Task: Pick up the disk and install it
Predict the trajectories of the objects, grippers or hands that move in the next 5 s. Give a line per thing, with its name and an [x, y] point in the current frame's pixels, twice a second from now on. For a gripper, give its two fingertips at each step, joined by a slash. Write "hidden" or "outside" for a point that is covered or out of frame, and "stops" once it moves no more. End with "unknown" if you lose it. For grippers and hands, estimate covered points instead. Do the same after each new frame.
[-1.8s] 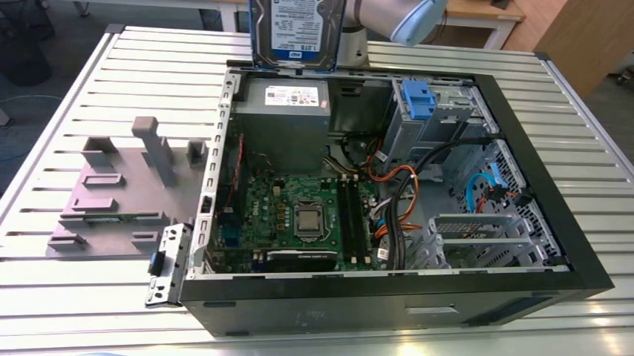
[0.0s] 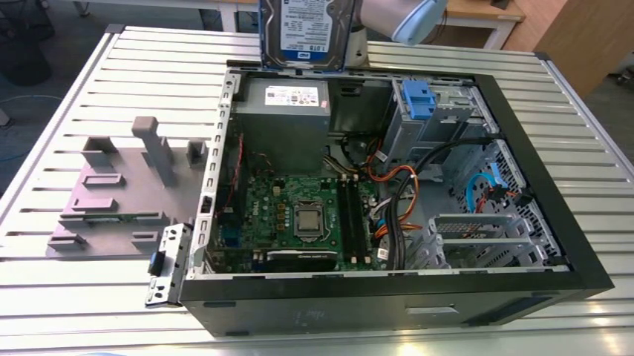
hard disk in blue caddy: [307, 12] [309, 12] [311, 12] [313, 12] [315, 12] [316, 12] [318, 12] [319, 12] [321, 12] stops

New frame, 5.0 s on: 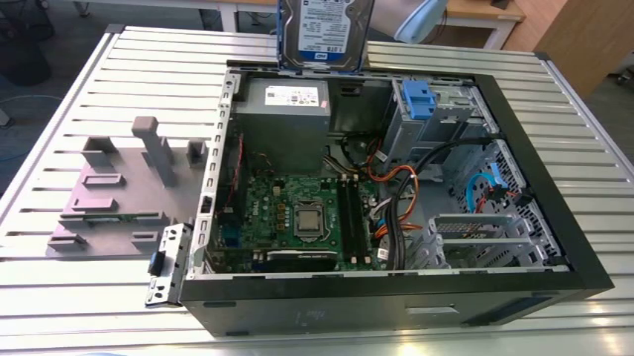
hard disk in blue caddy: [325, 13] [327, 13] [328, 13] [330, 13] [332, 13] [334, 13] [336, 13] [338, 13] [339, 13] stops

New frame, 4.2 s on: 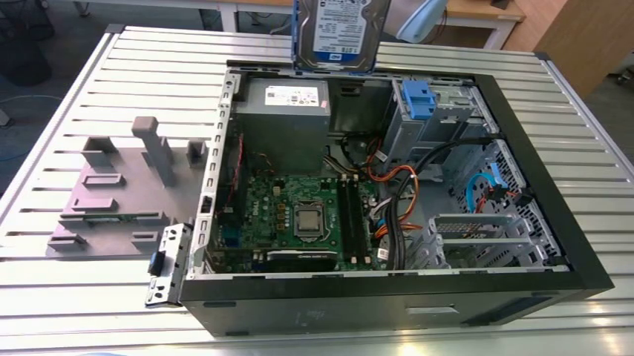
hard disk in blue caddy: [340, 13] [342, 13] [345, 14] [347, 14] [349, 14] stops

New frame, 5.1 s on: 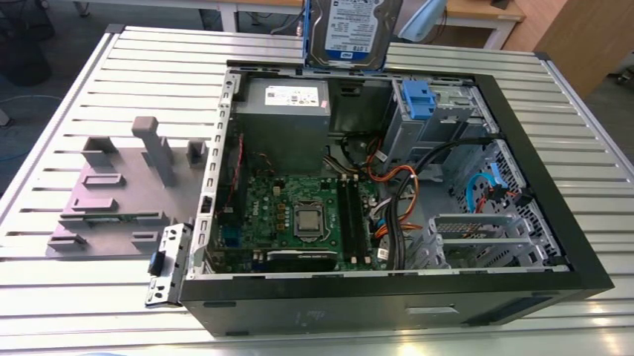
hard disk in blue caddy: [353, 12] [353, 12] [353, 13] [354, 16] [355, 19] [356, 22] [358, 27] [359, 33] [361, 40] [363, 46] [365, 53]
gripper: outside outside outside outside outside outside/[340, 3] outside/[340, 6] [340, 1]/[342, 13] [342, 15]/[345, 28] [344, 21]/[346, 35] [344, 22]/[346, 36]

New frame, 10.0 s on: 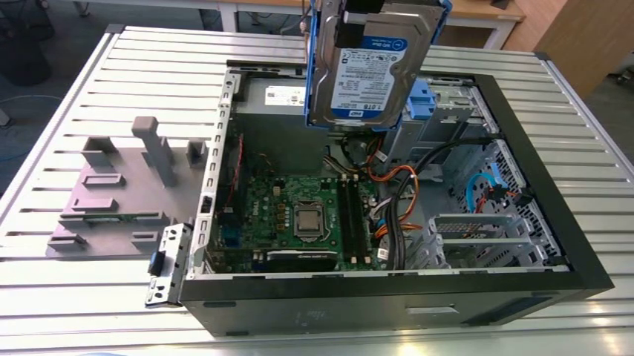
hard disk in blue caddy: [369, 60] [369, 61] [369, 61] [369, 63] [369, 66] [371, 72] [373, 81] [374, 93] [376, 99] [379, 106] [381, 113]
gripper: [345, 28]/[347, 45] [345, 28]/[347, 45] [345, 28]/[347, 45] [345, 29]/[347, 46] [345, 32]/[347, 49] [347, 41]/[349, 59] [348, 52]/[351, 70] [350, 63]/[352, 82] [351, 71]/[354, 90] [354, 78]/[357, 98] [357, 84]/[360, 104]

